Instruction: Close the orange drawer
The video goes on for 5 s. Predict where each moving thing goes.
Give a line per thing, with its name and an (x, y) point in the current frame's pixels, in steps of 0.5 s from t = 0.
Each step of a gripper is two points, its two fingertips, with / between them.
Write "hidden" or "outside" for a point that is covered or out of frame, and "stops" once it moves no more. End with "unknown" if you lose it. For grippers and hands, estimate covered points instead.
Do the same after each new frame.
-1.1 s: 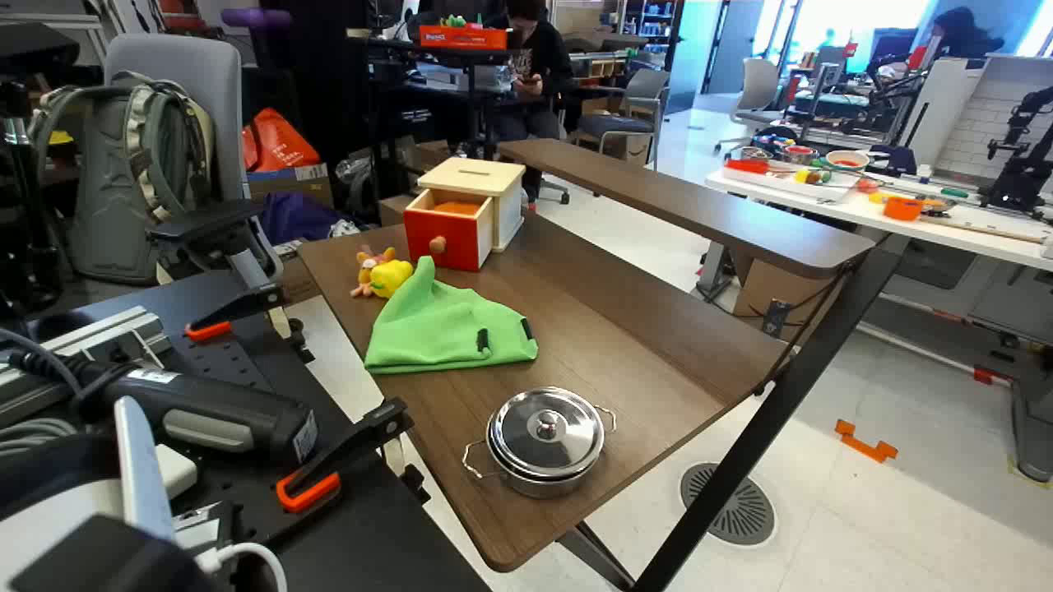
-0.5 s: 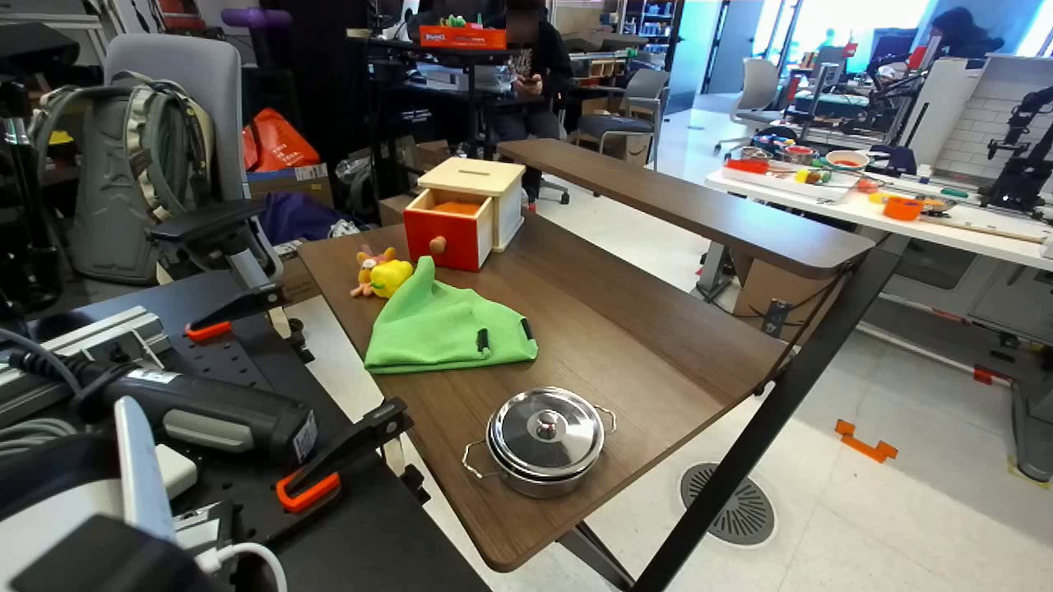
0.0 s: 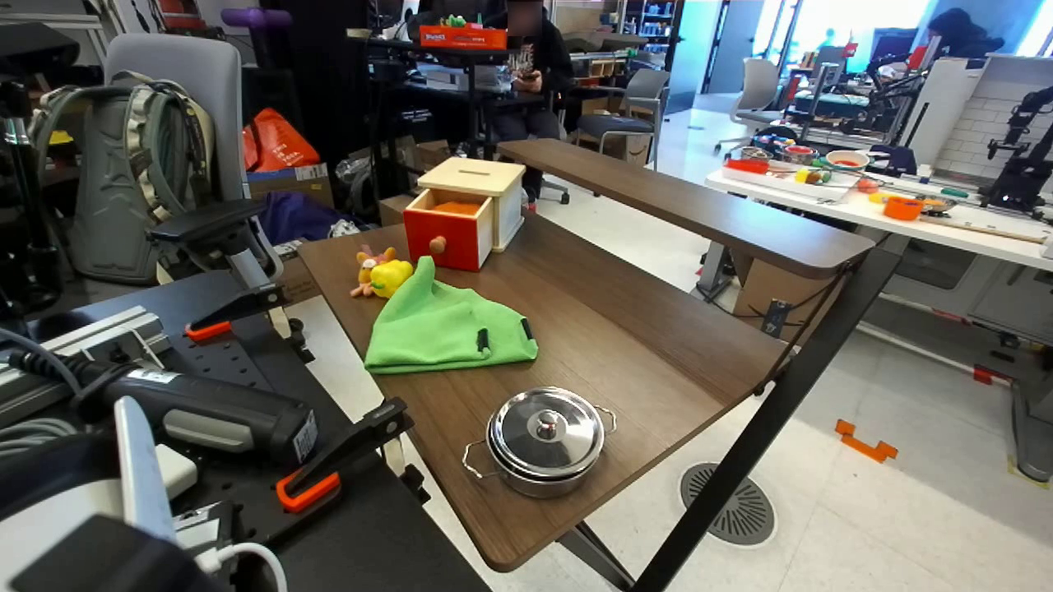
gripper: outside (377, 37)/(321, 13) (434, 146)/(383, 124) (457, 217)/(405, 201) (462, 250)/(409, 237) (455, 244)/(401, 234) (457, 246)/(403, 235) (459, 250)/(407, 239) (448, 255)/(426, 250) (445, 250)/(430, 247) (449, 238)/(434, 234)

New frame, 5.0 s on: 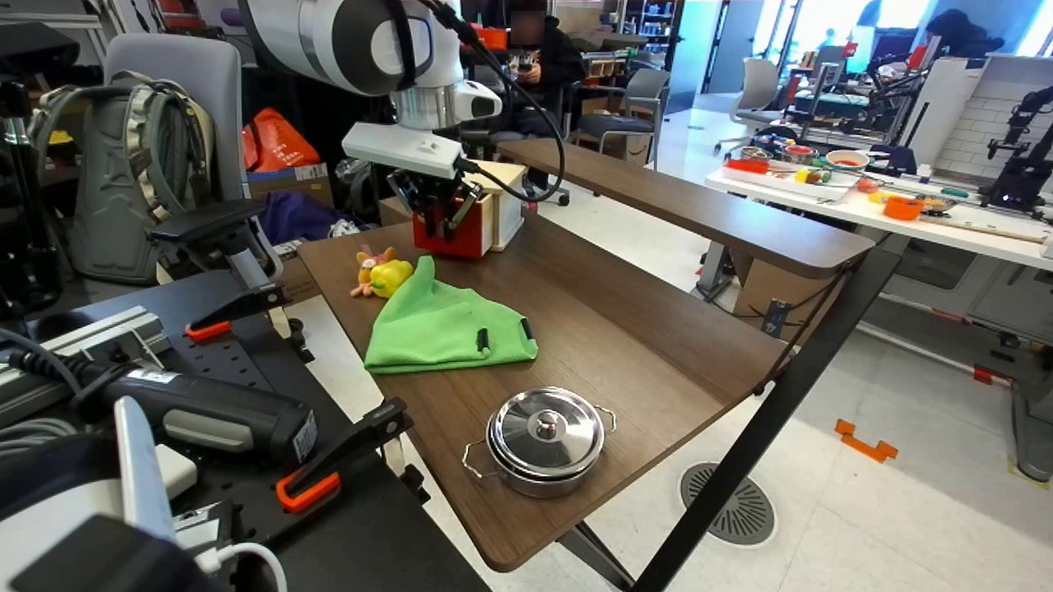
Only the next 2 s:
gripper: (449, 238)/(434, 234) (452, 236)/(437, 232) (458, 230)/(444, 227) (464, 225)/(450, 222) (477, 217)/(453, 211)

